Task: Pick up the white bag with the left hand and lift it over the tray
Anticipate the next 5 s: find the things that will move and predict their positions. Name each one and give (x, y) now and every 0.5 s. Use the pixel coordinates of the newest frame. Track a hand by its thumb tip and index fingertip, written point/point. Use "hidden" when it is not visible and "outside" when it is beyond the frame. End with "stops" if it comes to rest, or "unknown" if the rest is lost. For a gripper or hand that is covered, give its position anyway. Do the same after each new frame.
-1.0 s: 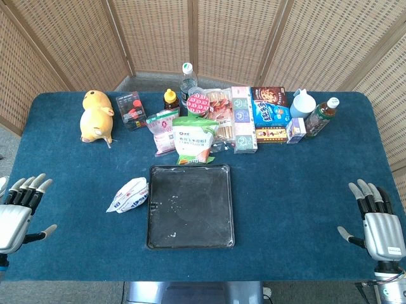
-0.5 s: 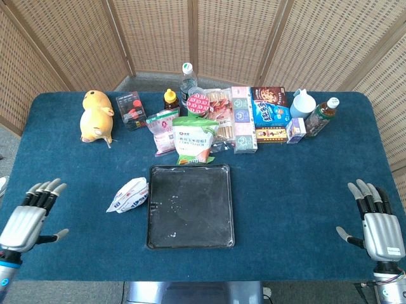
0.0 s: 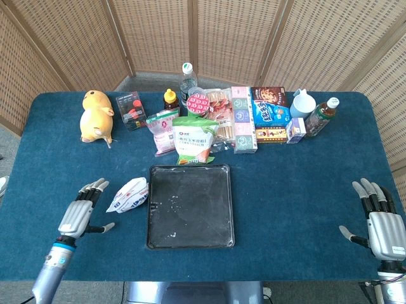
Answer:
white bag with blue print: (129, 194) (129, 194) (128, 194) (128, 197) (143, 202) (160, 208) (157, 202) (152, 194) (143, 192) (131, 189) (123, 187)
left robot hand: (114, 224)/(108, 182) (136, 211)/(126, 170) (131, 208)/(130, 178) (129, 201)/(133, 181) (142, 197)/(150, 181) (167, 205)/(182, 193) (163, 199)/(178, 189) (156, 194)/(171, 185) (147, 193)/(160, 182) (135, 191)/(142, 174) (118, 187)/(121, 170)
right robot hand: (340, 227)/(353, 182) (344, 225)/(359, 181) (343, 226)/(357, 182) (342, 227)/(357, 182) (343, 227)/(358, 182) (345, 226)/(361, 181) (346, 226)/(362, 181) (345, 227)/(361, 182) (344, 227)/(359, 183) (342, 228)/(356, 183) (340, 229)/(353, 184)

